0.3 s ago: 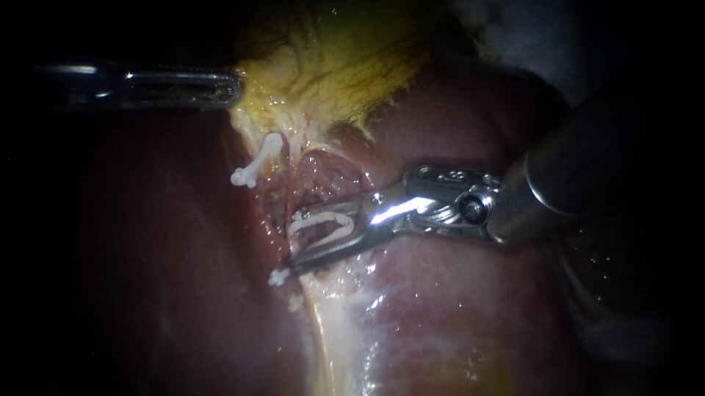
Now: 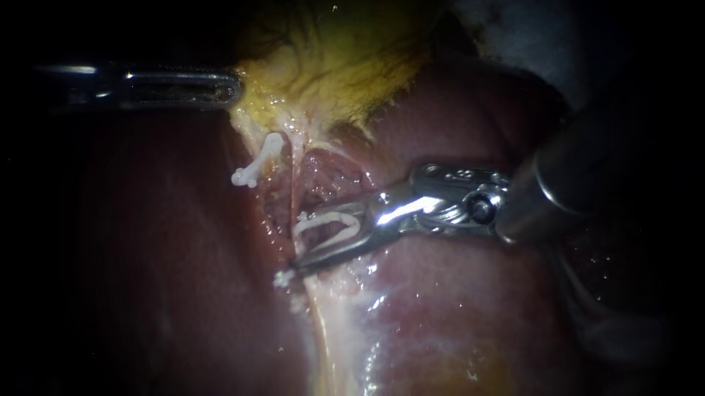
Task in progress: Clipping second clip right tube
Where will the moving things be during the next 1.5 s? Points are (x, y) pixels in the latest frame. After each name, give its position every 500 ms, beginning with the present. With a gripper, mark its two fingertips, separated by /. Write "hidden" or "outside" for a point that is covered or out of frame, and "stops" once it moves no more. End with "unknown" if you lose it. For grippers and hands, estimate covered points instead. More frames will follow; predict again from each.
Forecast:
white open surgical clip: (328, 232) (350, 229) (338, 228) (315, 237)
white closed surgical clip: (292, 275) (304, 272) stops
thin pink tissue tube: (295, 224) (312, 224) stops
right gripper: (302, 216)/(292, 270) (324, 212)/(317, 266) (310, 213)/(305, 260) (282, 225)/(283, 266)

